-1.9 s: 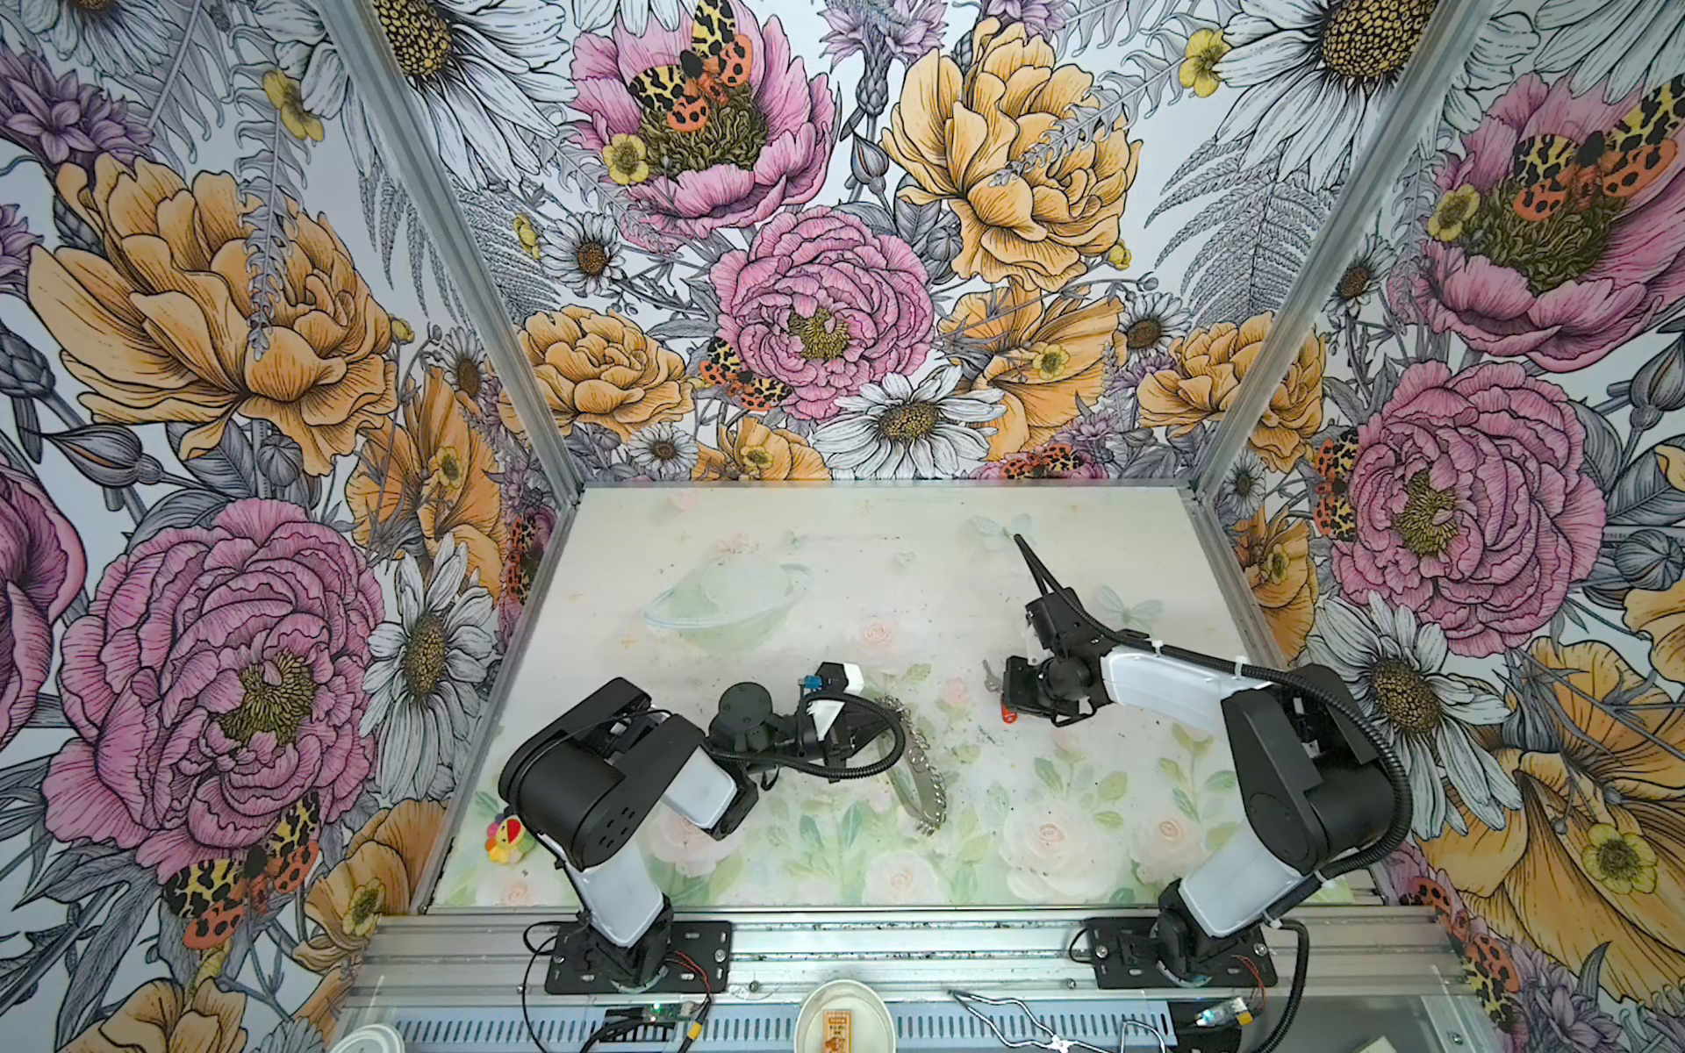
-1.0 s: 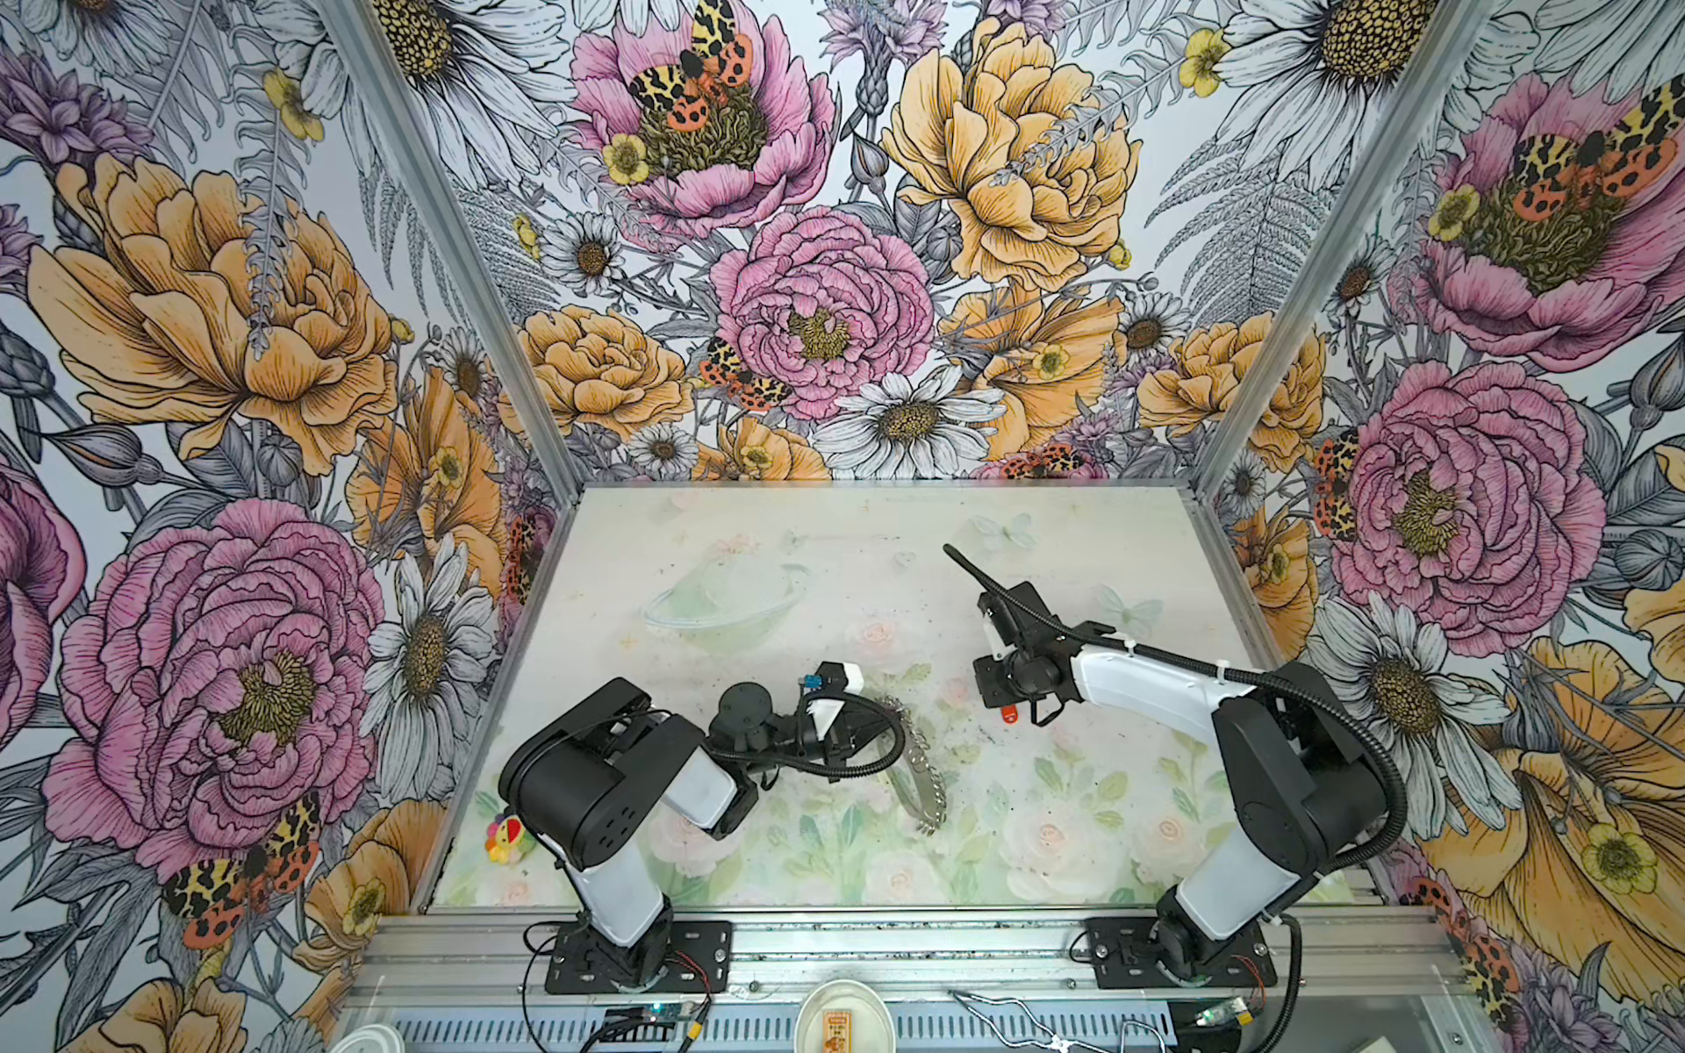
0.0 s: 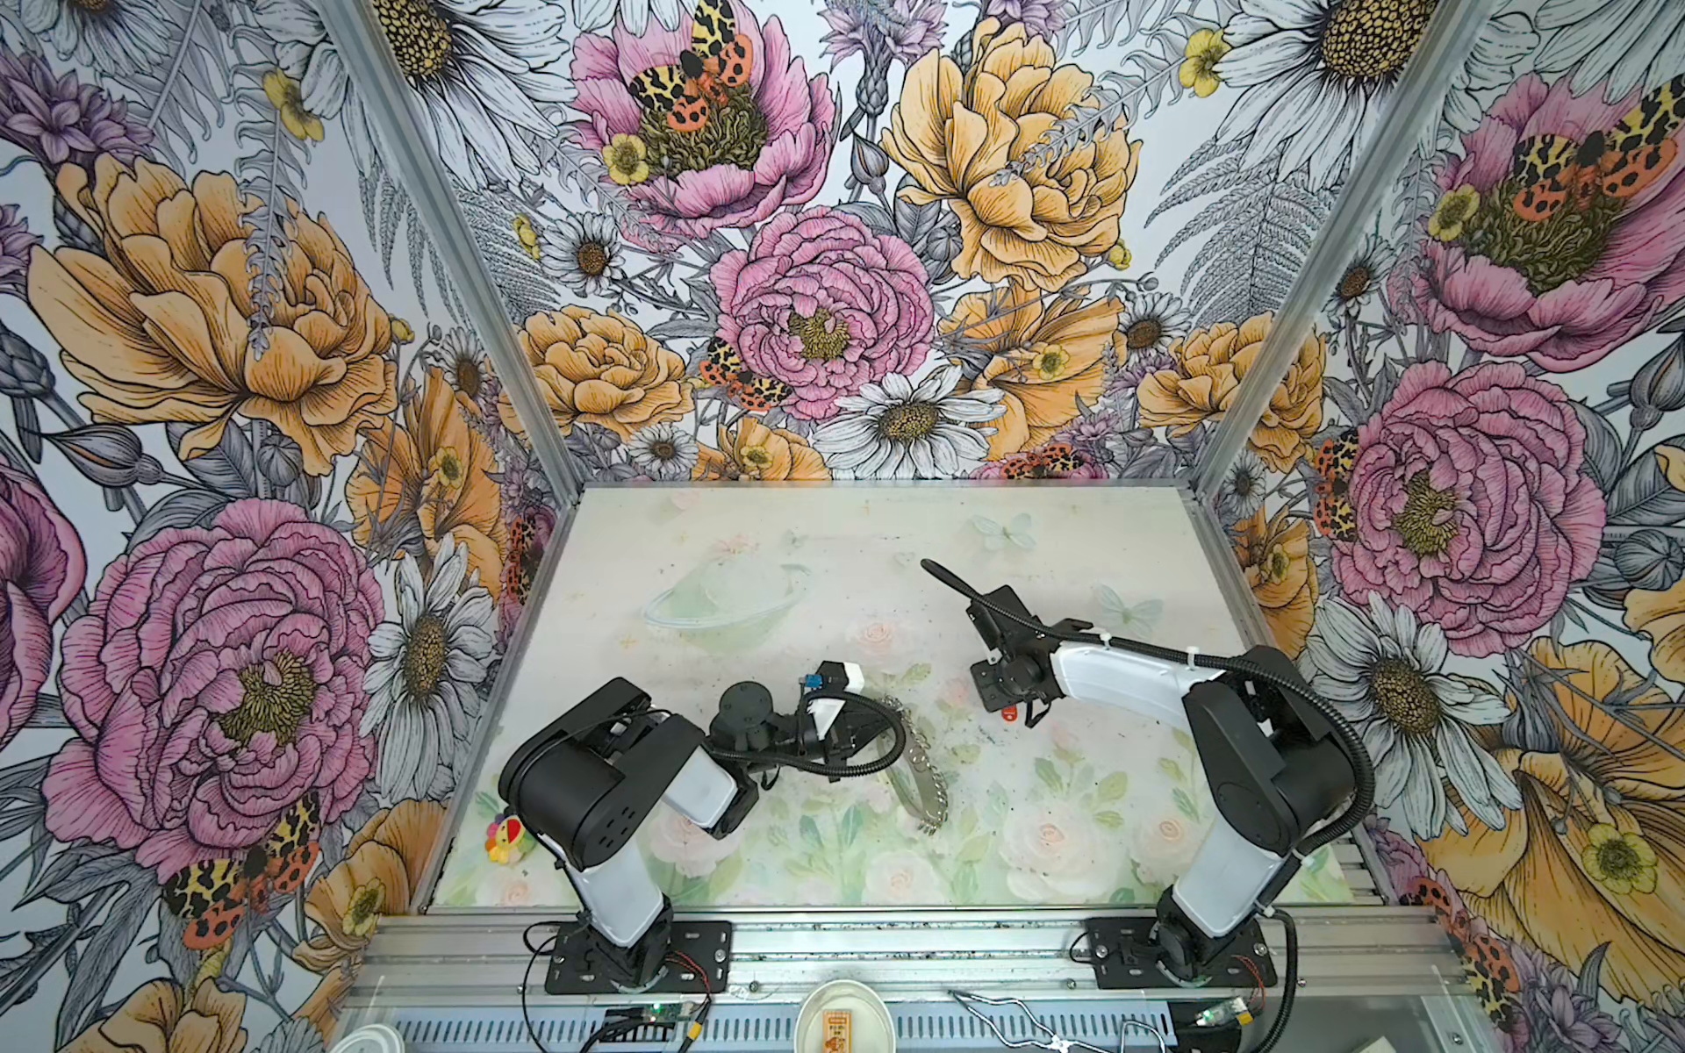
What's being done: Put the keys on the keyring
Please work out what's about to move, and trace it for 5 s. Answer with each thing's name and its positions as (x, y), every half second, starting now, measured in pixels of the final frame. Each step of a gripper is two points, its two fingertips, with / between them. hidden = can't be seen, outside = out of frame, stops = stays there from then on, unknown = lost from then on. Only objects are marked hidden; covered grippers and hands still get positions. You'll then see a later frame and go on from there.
red-headed key: (1001, 695) (1001, 695) (1001, 695) (1001, 695) (999, 691) (972, 675) (947, 686) (932, 693) stops
robot's right gripper: (1000, 684)/(1001, 683) (998, 681)/(999, 681) (997, 685)/(1003, 683) (1001, 685)/(1003, 684) (1003, 683)/(1004, 683) (978, 640)/(979, 640) (938, 694)/(938, 693) (925, 693)/(925, 692) stops

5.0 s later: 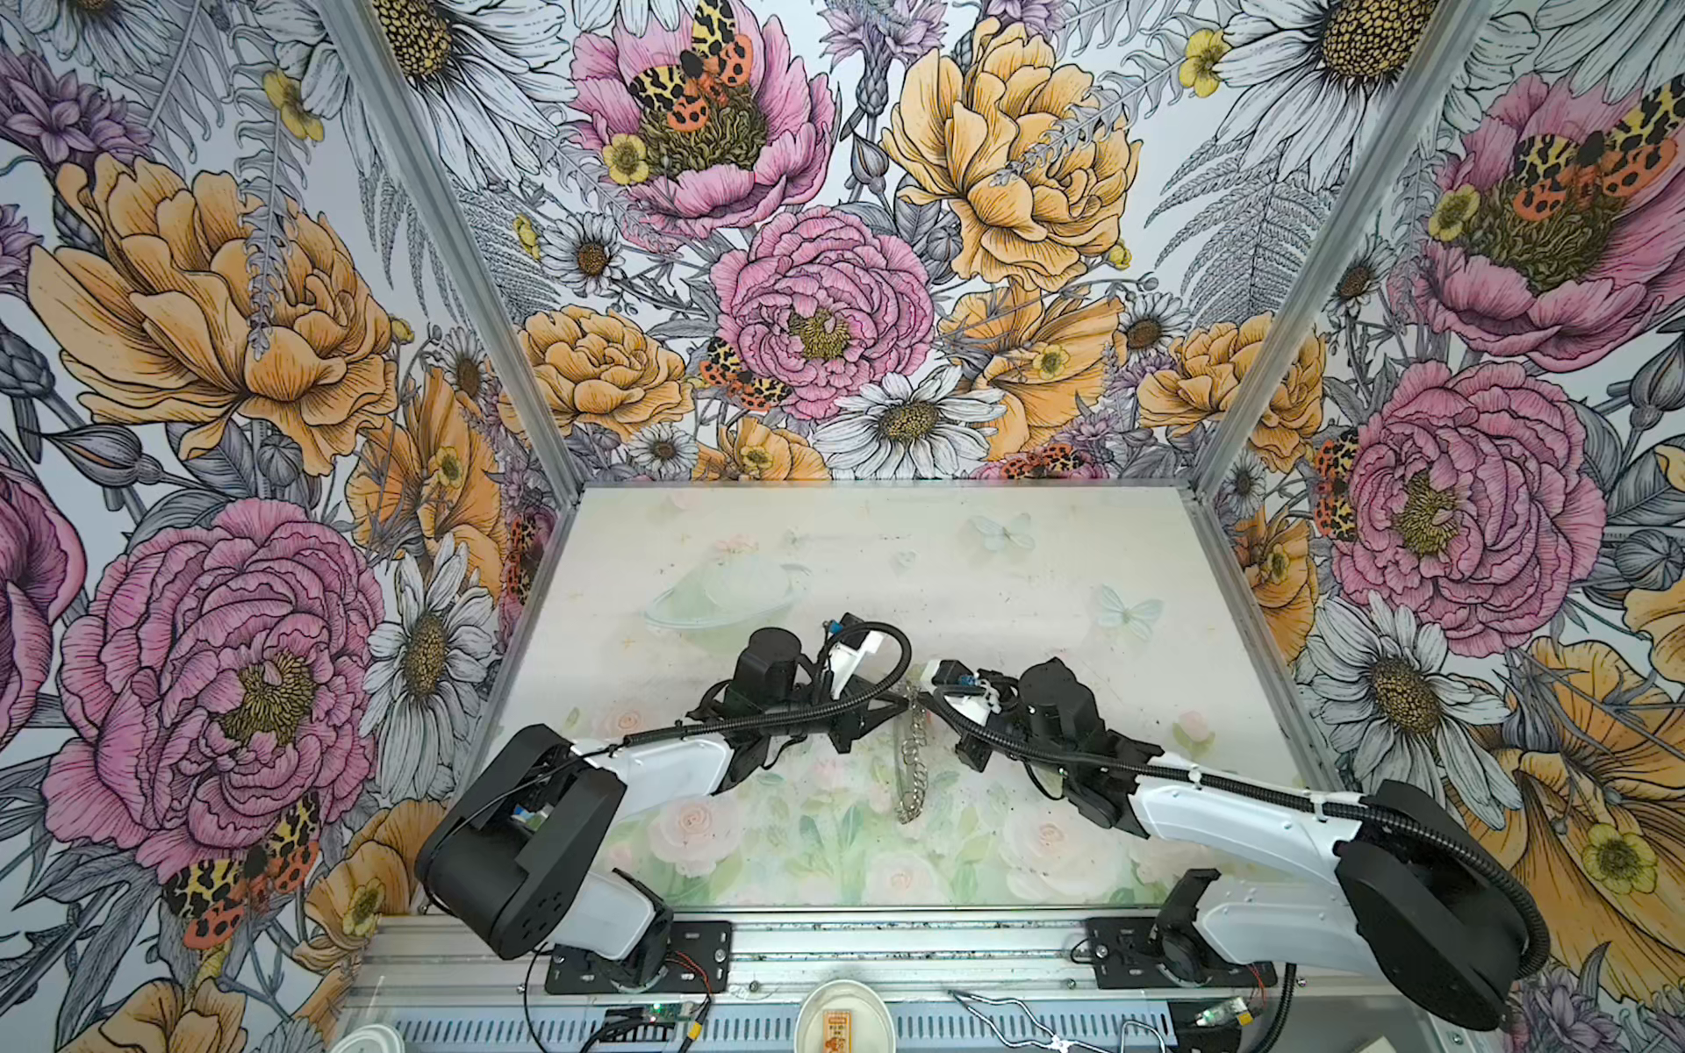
robot's right gripper: (920, 699)/(920, 698) (923, 702)/(923, 701) (924, 701)/(924, 700) (918, 704)/(919, 703) (920, 701)/(921, 700) (919, 703)/(920, 702) (916, 708)/(916, 707) (917, 704)/(917, 703) (915, 700)/(919, 694) (931, 686)/(943, 668) (942, 660)/(944, 656)

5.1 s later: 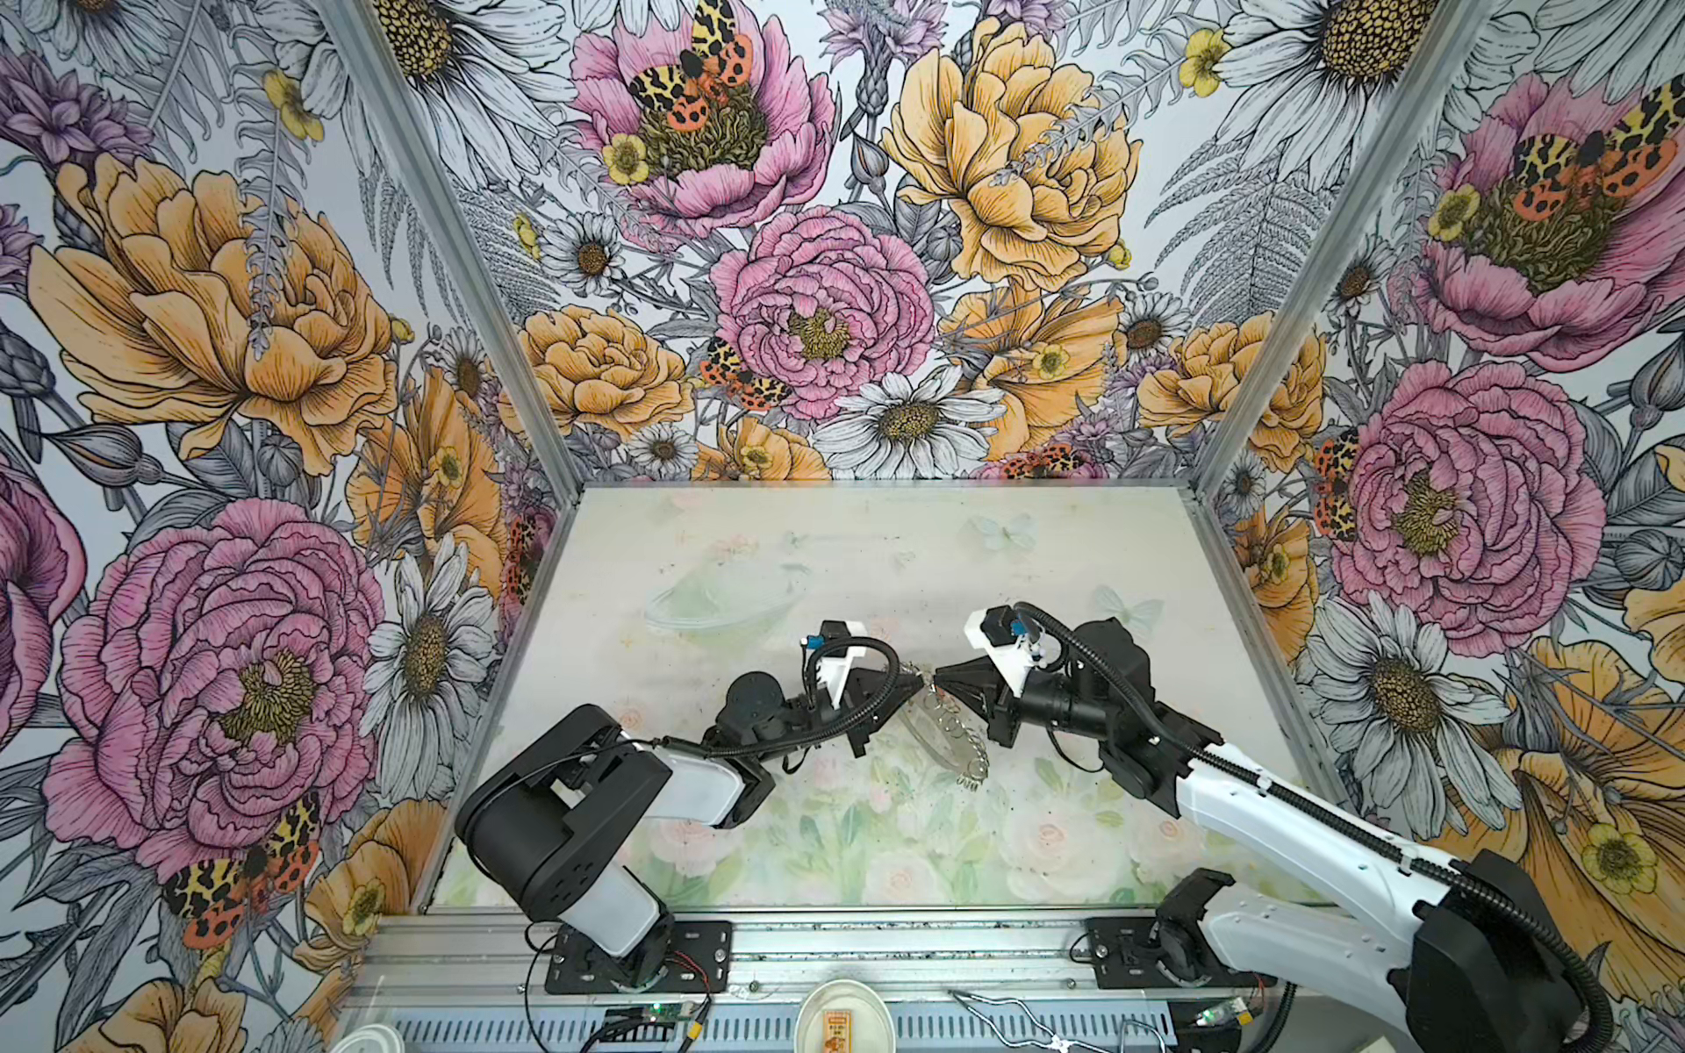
large metal keyring with small rings: (940, 729) (921, 735) (903, 740) (911, 740) (914, 747) (910, 752) (907, 750) (904, 746) (894, 754) (904, 751) (917, 747)
red-headed key: (932, 690) (932, 710) (935, 720) (935, 717) (931, 721) (928, 727) (927, 730) (927, 731) (920, 736) (923, 730) (928, 721)
robot's left gripper: (921, 682)/(922, 682) (919, 687)/(919, 687) (921, 697)/(921, 697) (916, 696)/(917, 696) (914, 703)/(914, 703) (914, 708)/(914, 708) (912, 706)/(912, 708) (903, 696)/(907, 712) (907, 707)/(911, 719) (912, 715)/(912, 715) (913, 701)/(913, 701)
robot's right gripper: (935, 678)/(936, 674) (930, 693)/(931, 692) (928, 699)/(928, 698) (926, 691)/(926, 690) (925, 703)/(928, 693) (920, 707)/(920, 706) (920, 702)/(920, 702) (925, 702)/(925, 701) (915, 713)/(915, 712) (918, 717)/(919, 714) (931, 690)/(935, 681)

